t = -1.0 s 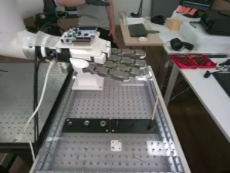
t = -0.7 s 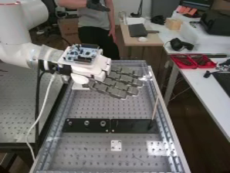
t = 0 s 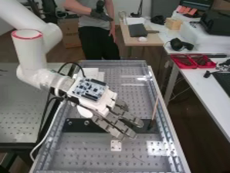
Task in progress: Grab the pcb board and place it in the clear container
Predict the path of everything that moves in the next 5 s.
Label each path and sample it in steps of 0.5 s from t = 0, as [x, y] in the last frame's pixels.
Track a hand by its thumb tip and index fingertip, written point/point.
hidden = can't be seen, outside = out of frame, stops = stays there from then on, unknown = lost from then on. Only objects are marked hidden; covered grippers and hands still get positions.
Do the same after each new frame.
five-fingered robot hand: [117, 117]/[127, 111] [119, 118]/[126, 113] [118, 117]/[125, 113] [118, 119]/[123, 117] [117, 121]/[122, 119] [117, 122]/[121, 120] [117, 123]/[121, 122] [117, 115]/[122, 114] [119, 101]/[123, 100] [120, 82]/[125, 80] [123, 52]/[128, 50]
human hand in black glove on the left: [105, 19]/[112, 20] [107, 22]/[114, 22] [106, 21]/[112, 22] [107, 24]/[113, 24] [107, 25]/[114, 26] [107, 26]/[114, 27] [107, 27]/[114, 28] [107, 22]/[114, 22] [108, 12]/[114, 11] [108, 3]/[115, 2] [111, 3]/[118, 2]

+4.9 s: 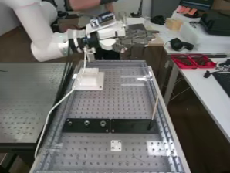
five-fingered robot hand: [121, 51]/[126, 48] [132, 57]/[137, 55] [131, 65]/[136, 64] [130, 74]/[135, 73] [129, 73]/[135, 71] [128, 73]/[140, 69] [128, 58]/[147, 48] [124, 44]/[148, 34] [122, 39]/[147, 29] [121, 36]/[147, 27] [121, 36]/[147, 26]
human hand in black glove on the left: [111, 1]/[118, 0] [113, 11]/[120, 10] [113, 13]/[119, 12] [112, 15]/[119, 14] [111, 15]/[118, 14] [111, 13]/[118, 12] outside outside outside outside outside
bare human hand on the right: outside outside outside [109, 35]/[114, 41] [109, 35]/[114, 41] [108, 35]/[114, 41] [124, 31]/[131, 31] [127, 27]/[133, 27] outside outside outside

